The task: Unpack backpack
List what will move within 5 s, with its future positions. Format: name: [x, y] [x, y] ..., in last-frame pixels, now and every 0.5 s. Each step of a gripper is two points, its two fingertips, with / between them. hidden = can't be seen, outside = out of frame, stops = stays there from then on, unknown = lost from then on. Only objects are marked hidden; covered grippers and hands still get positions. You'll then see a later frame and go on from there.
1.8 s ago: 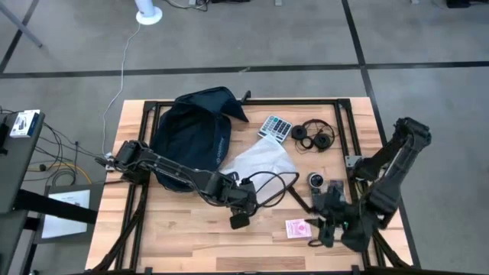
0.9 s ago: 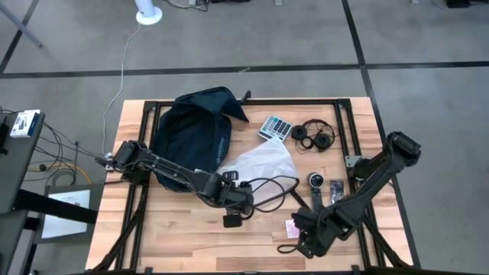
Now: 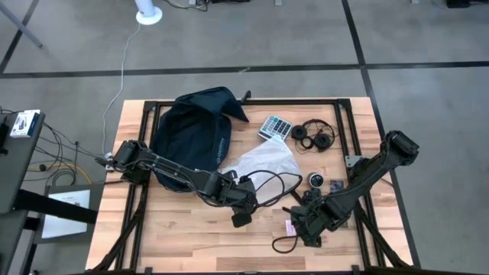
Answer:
white mesh zipper pouch: [260, 171] [260, 171] [260, 171] [260, 172] [261, 172] [259, 173] [253, 177] stops
pink packet: [298, 228] [298, 228] hidden hidden hidden hidden hidden [272, 183] stops
robot's right gripper: [302, 233]/[302, 211] [300, 238]/[299, 216] [298, 239]/[297, 218] [297, 236]/[297, 220] [284, 223]/[288, 208] [274, 192]/[283, 179] [271, 183]/[284, 168] [291, 200]/[300, 183] [294, 200]/[304, 188] [286, 200]/[294, 189] [283, 200]/[291, 189]

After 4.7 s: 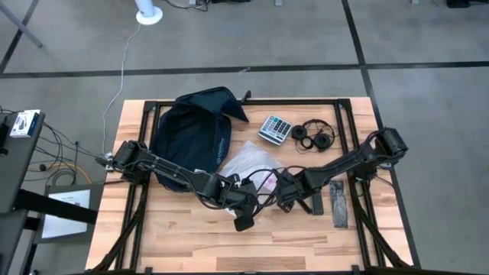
robot's right gripper: [285, 199]/[294, 188] [280, 202]/[289, 191] [279, 204]/[287, 193] [284, 199]/[285, 198] [285, 205]/[285, 204] [262, 195]/[262, 194] [254, 200]/[254, 199] [253, 196]/[249, 188] [283, 195]/[285, 186] [290, 196]/[294, 188] [290, 197]/[295, 189]

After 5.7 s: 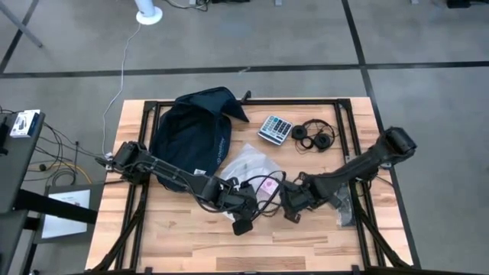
black pen: [301, 202] hidden hidden hidden [289, 222] [293, 231] hidden hidden hidden hidden hidden
robot's left gripper: [248, 208]/[248, 208] [249, 205]/[249, 205] [249, 206]/[249, 206] [249, 206]/[249, 206] [248, 207]/[248, 207] [248, 207]/[248, 207] [246, 205]/[246, 205] [247, 199]/[247, 199] stops
robot's right gripper: [289, 200]/[290, 199] [273, 205]/[273, 205] [273, 210]/[272, 204] [273, 217]/[272, 208] [272, 214]/[272, 213] [275, 206]/[275, 206] [293, 226]/[293, 225] [294, 236]/[295, 234] [294, 243]/[300, 235] [295, 240]/[299, 236] [300, 237]/[301, 236]

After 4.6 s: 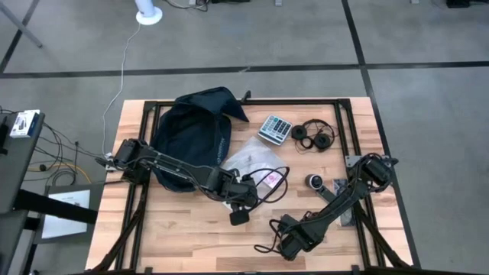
white mesh zipper pouch: [253, 175] [253, 175] [248, 183] [242, 187] [236, 191] [235, 191] [238, 188] [239, 186] [239, 186] [235, 192] [233, 205]
pink packet: [271, 179] [271, 179] [270, 186] hidden hidden hidden [259, 184] [259, 184] [259, 185] [256, 192] hidden
robot's left gripper: [245, 200]/[245, 200] [245, 200]/[245, 200] [250, 210]/[250, 210] [249, 215]/[249, 215] [249, 214]/[249, 214] [250, 214]/[250, 214] [249, 210]/[249, 210] [248, 209]/[248, 209] [248, 210]/[248, 210] [251, 216]/[251, 216] [254, 219]/[254, 219]
robot's right gripper: [296, 239]/[298, 237] [302, 235]/[303, 235] [282, 217]/[283, 216] [259, 191]/[259, 191] [260, 200]/[260, 200] [250, 189]/[254, 184] [269, 193]/[274, 185] [277, 210]/[279, 200] [279, 206]/[280, 201] [265, 200]/[265, 200] [256, 200]/[256, 193]

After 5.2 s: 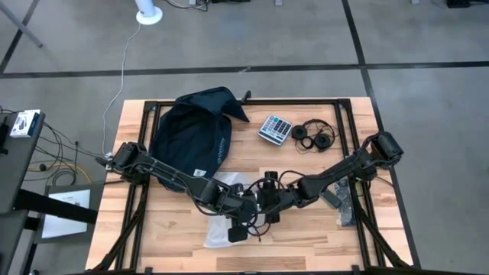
gray handheld fan: [322, 191] hidden hidden hidden [322, 191] [314, 189] [291, 191] [262, 199] [241, 202] [238, 205] [238, 205]
long gray stationery pack: [345, 202] [345, 202] [344, 202] [344, 202] [342, 204] [338, 206] [334, 208] stops
robot's left gripper: [249, 218]/[249, 218] [238, 213]/[238, 213] [239, 211]/[239, 211] [243, 213]/[243, 213] [243, 215]/[243, 215] [243, 215]/[243, 215] [243, 216]/[243, 216] [248, 221]/[248, 221] [245, 228]/[245, 228] stops
robot's right gripper: [256, 200]/[256, 192] [287, 197]/[289, 190] [326, 192]/[335, 184] [327, 203]/[339, 193] [326, 203]/[336, 195] [319, 207]/[325, 201] [289, 213]/[294, 207] [265, 221]/[268, 215] [244, 207]/[248, 202] [242, 214]/[247, 206] [257, 201]/[263, 190]

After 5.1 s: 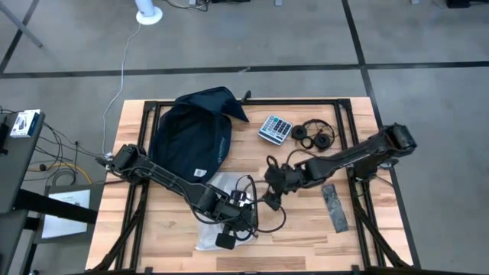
white mesh zipper pouch: [226, 212] [226, 212] [226, 212] [226, 212] [225, 212] [225, 211] [229, 209] [231, 208] [231, 207] [241, 196] [259, 179]
robot's right gripper: [262, 197]/[269, 185] [249, 193]/[254, 181] [248, 191]/[254, 181] [254, 185]/[262, 175] [253, 189]/[256, 184] [261, 198]/[261, 198] [276, 188]/[276, 188] [262, 195]/[267, 185] [257, 184]/[258, 182] [263, 191]/[263, 191] [280, 174]/[280, 174]

